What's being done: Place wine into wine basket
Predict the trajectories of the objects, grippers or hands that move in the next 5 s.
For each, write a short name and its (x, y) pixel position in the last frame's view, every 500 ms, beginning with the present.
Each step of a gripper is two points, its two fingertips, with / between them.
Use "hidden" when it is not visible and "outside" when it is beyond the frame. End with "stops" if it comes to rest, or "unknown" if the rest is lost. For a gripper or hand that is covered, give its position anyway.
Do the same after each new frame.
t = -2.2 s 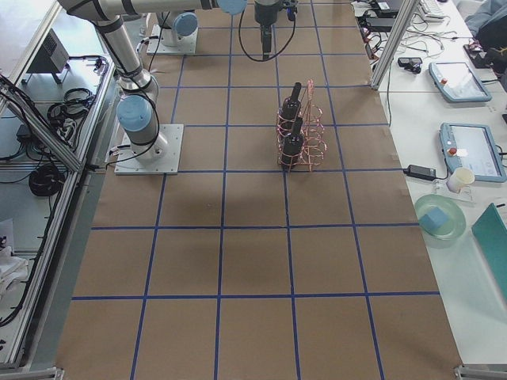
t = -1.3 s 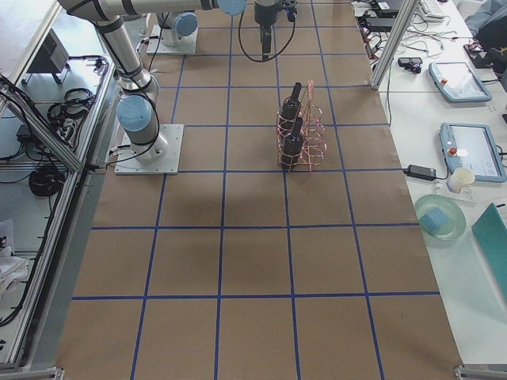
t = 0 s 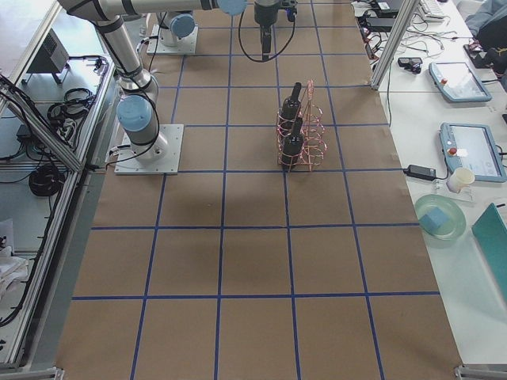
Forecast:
dark wine bottle: hidden hidden (262, 34) (251, 38) (246, 40) (244, 42) stops
robot's left gripper: outside outside (264, 13)/(263, 16) (251, 16)/(250, 20) (246, 18)/(245, 21) (246, 19)/(245, 23) (247, 8)/(247, 16) outside outside outside outside
robot's right gripper: (264, 45)/(265, 61) (264, 45)/(265, 61) (264, 45)/(265, 61) (264, 45)/(265, 61) (264, 45)/(265, 61) (264, 45)/(265, 61) (264, 45)/(265, 61) (263, 45)/(264, 61) (267, 50)/(269, 65) (265, 46)/(267, 62) (266, 28)/(265, 44)

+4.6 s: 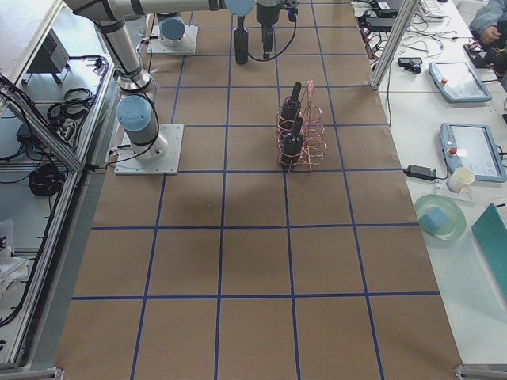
robot's right gripper: (265, 41)/(266, 57) (263, 26)/(262, 40) (253, 15)/(252, 29) (247, 8)/(245, 22) (242, 11)/(240, 24) (239, 14)/(237, 27) (239, 17)/(237, 27) stops

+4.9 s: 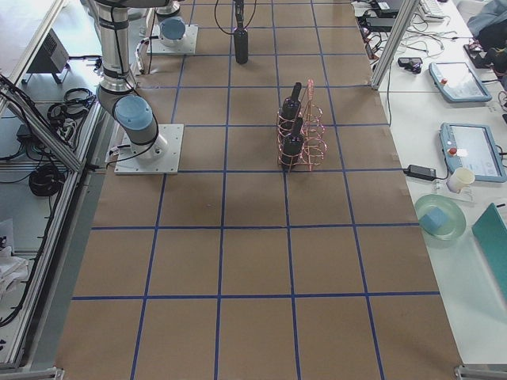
dark wine bottle: (241, 43) (245, 43) (249, 43) (255, 47) (266, 67) (277, 87) (286, 98) (294, 104) (295, 107) (295, 110) (294, 112)
robot's right gripper: (240, 20)/(240, 25) (242, 15)/(242, 20) (247, 12)/(247, 17) (257, 24)/(258, 29) (268, 49)/(270, 54) (281, 67)/(284, 73) (290, 75)/(293, 81) (297, 79)/(300, 85) (298, 82)/(301, 88) (298, 84)/(301, 91) (298, 87)/(301, 93)

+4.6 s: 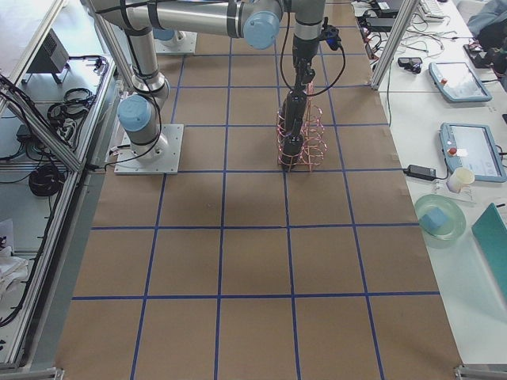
dark wine bottle: (295, 110) (294, 112) (294, 116) (294, 120) (293, 123) (293, 127) (292, 129) stops
robot's right gripper: (298, 85)/(301, 91) (298, 87)/(301, 93) (298, 90)/(301, 97) (298, 98)/(301, 104) (297, 105)/(299, 111) (295, 106)/(298, 112) (295, 107)/(297, 113) (294, 107)/(295, 114) (293, 108)/(294, 115) (294, 103)/(294, 114) (290, 69)/(288, 86)

